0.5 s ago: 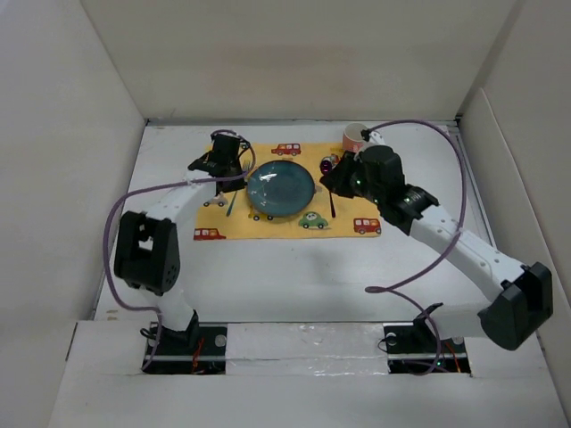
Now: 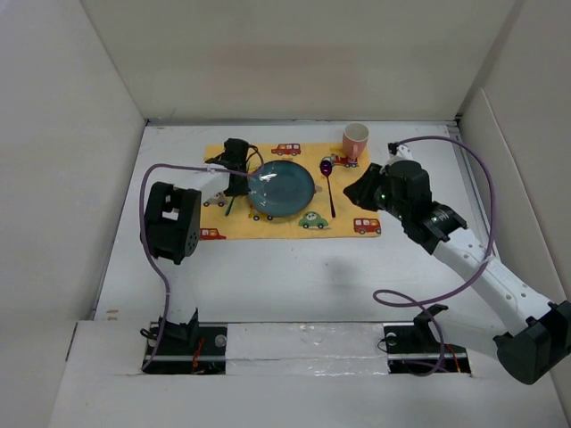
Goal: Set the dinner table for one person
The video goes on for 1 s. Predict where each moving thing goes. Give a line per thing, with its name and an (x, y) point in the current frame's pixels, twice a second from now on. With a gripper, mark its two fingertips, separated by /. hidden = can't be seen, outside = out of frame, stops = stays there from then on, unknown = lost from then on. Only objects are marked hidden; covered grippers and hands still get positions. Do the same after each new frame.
robot's left gripper: (236, 194)/(242, 193) (235, 188)/(240, 188) (235, 180)/(239, 179)
robot's right gripper: (344, 189)/(347, 190) (339, 193)/(342, 193) (335, 196)/(335, 196)

